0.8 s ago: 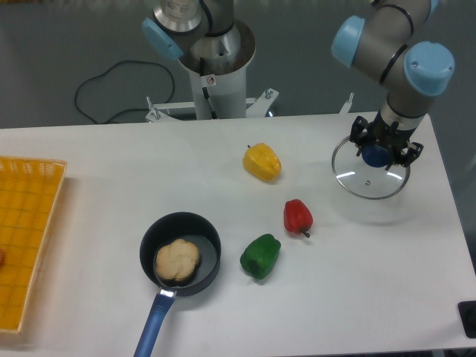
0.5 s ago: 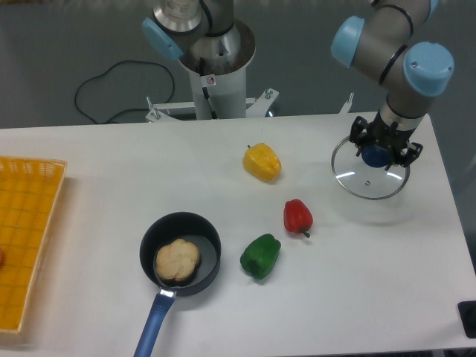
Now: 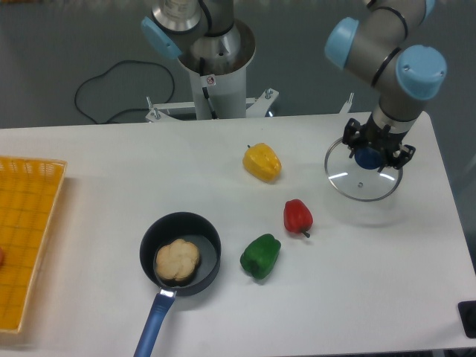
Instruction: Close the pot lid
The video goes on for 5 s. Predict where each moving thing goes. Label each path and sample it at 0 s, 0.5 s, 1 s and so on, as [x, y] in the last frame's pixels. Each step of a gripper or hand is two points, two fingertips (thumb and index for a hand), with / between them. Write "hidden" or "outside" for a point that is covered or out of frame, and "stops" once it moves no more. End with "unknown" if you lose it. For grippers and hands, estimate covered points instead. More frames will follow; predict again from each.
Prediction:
glass lid with blue knob: [364, 169] [330, 178] [300, 190] [270, 202] [239, 213] [217, 225] [196, 235] [185, 243] [182, 247] stops
gripper: [376, 167]/[361, 160] [339, 174]/[325, 167] [301, 190]/[286, 184] [275, 194]/[260, 188] [247, 208]/[231, 203] [226, 221]/[210, 216] [201, 233]/[185, 228] [191, 242]/[175, 238] [188, 248]/[172, 243] stops

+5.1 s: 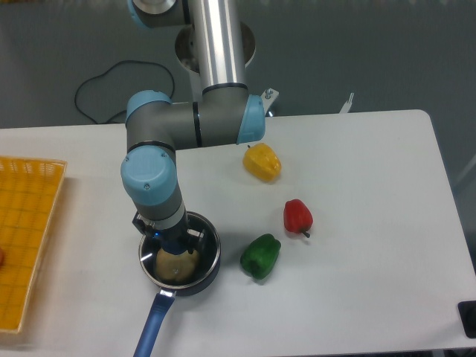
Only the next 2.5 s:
glass lid with blue knob: [179, 250] [178, 250] [178, 250] [178, 250] [178, 250] [169, 283]
dark pot with blue handle: [178, 263] [177, 262] [177, 261] [177, 261] [177, 261] [168, 294]
round beige bread piece: [177, 260] [176, 260] [176, 260] [176, 260] [176, 260] [166, 294]
human hand: outside outside outside outside [171, 356]/[160, 347] [164, 298]/[147, 259]
gripper: [185, 249]/[170, 244] [185, 249]/[169, 244] [192, 251]/[160, 241] [197, 250]/[158, 236] [230, 231]/[192, 214] [312, 195]/[280, 168]

